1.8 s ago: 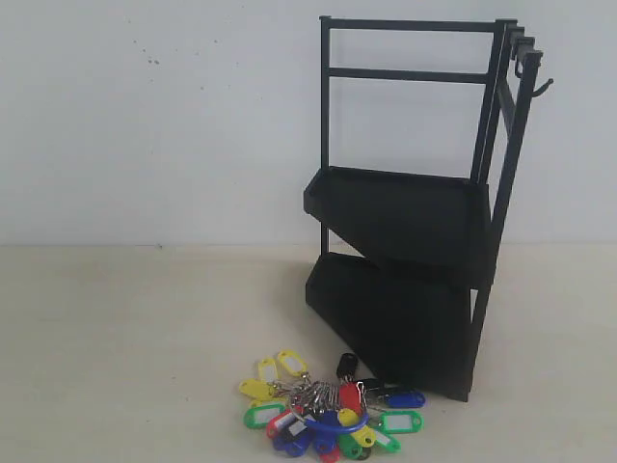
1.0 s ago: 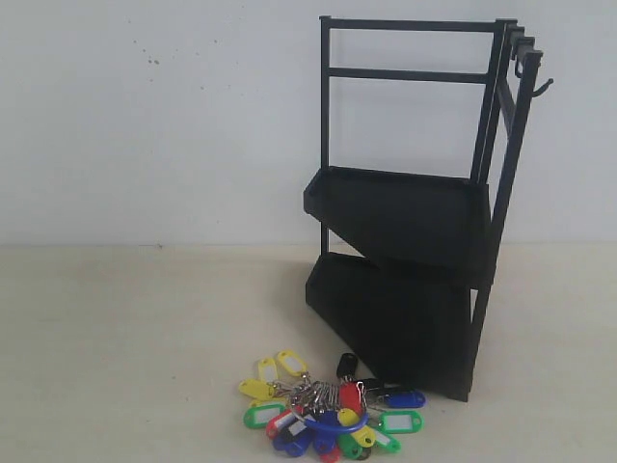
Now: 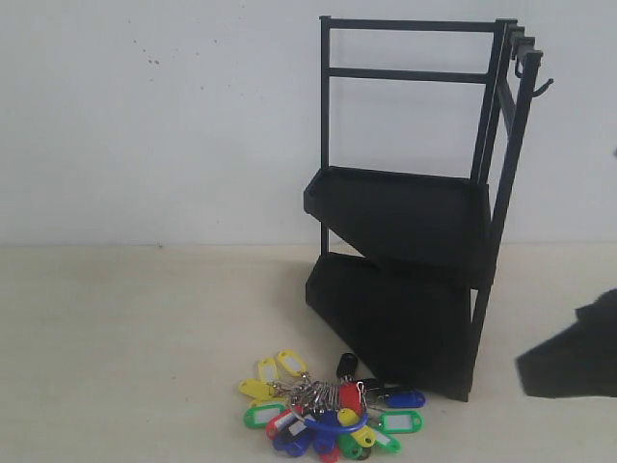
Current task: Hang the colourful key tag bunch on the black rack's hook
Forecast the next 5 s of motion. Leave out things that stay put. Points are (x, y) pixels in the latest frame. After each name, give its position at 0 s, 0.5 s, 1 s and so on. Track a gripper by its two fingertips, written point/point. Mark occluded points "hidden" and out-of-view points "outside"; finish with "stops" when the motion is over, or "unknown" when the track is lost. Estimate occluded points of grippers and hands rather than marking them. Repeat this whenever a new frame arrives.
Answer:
colourful key tag bunch: (328, 407) (328, 407) (328, 407) (328, 407) (336, 408) (347, 408) (338, 394) (311, 376) (318, 361) (314, 364) (334, 297)
robot's right gripper: (525, 368)/(526, 368) (336, 434)/(336, 434) (344, 424)/(345, 423) (318, 449)/(344, 407) (322, 442)/(347, 396) (336, 430)/(338, 425) (323, 386)/(326, 382) (306, 334)/(308, 330) (312, 296)/(315, 292) (301, 304)/(305, 300) (318, 292)/(321, 289)

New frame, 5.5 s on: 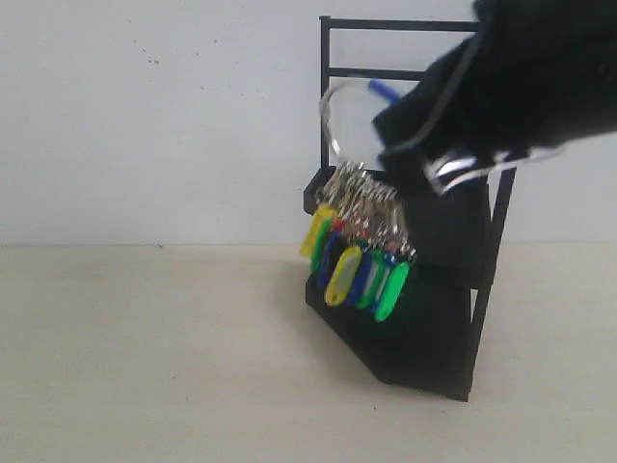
colourful key tag bunch: (361, 212) hidden hidden (597, 89) (577, 123) (564, 154) (551, 185) (551, 186) (510, 191) stops
robot's right gripper: (386, 123)/(390, 120) outside outside outside (611, 40)/(615, 39) (561, 73)/(565, 72) (555, 113)/(558, 111) (552, 115)/(561, 112) (534, 138)/(584, 116) outside outside

